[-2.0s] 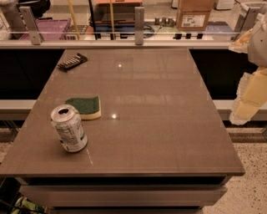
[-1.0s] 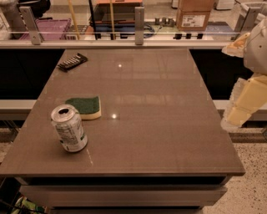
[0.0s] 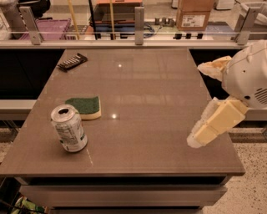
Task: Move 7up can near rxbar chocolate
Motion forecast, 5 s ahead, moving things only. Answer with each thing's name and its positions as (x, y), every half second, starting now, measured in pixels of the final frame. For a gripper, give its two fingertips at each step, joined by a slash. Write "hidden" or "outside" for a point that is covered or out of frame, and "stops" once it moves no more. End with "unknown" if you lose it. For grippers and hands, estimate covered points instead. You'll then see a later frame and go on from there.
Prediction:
robot gripper: (191, 143)/(199, 67) (179, 148)/(190, 72) (175, 146)/(186, 69) (168, 143)/(178, 65) (152, 138)/(161, 59) (132, 143)/(142, 66) (111, 153)/(125, 75) (93, 158)/(116, 83) (83, 160)/(109, 87) (77, 160)/(102, 89) (70, 160)/(96, 91)

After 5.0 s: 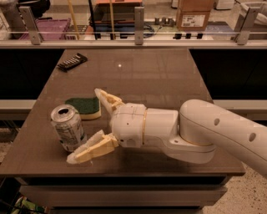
silver 7up can: (69, 128) (69, 128) (69, 128) (67, 131) (63, 134) (62, 133) (61, 131) (64, 110) (76, 82) (88, 54) (90, 44)
robot gripper: (70, 160)/(96, 91) (59, 165)/(87, 94) (48, 158)/(76, 97) (42, 144)/(64, 102) (41, 136)/(57, 107) (40, 134)/(54, 107) (38, 132)/(52, 105) (42, 108)/(56, 83) (54, 77)/(69, 55) (66, 46)/(81, 27) (69, 34)/(84, 17)

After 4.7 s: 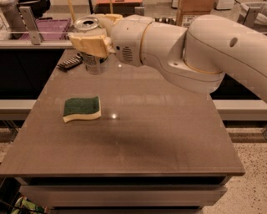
silver 7up can: (92, 45) (90, 43) (91, 40) (93, 37) (94, 35) (94, 34) (91, 38) (87, 45) (86, 47) (85, 48) (85, 51)
robot gripper: (70, 36)/(86, 18) (68, 34)/(84, 16) (71, 30)/(86, 14) (75, 26)/(89, 12) (76, 25)/(90, 12) (76, 26)/(89, 12) (74, 31)/(86, 18) (71, 37)/(83, 26) (71, 40)/(82, 29) (70, 41)/(82, 31) (71, 43)/(82, 34)

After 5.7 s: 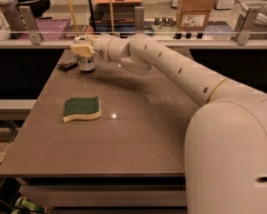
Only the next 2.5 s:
robot gripper: (71, 46)/(82, 38) (70, 48)/(81, 39) (69, 48)/(81, 39) (66, 52)/(85, 38) (62, 56)/(89, 37) (60, 59)/(91, 36)

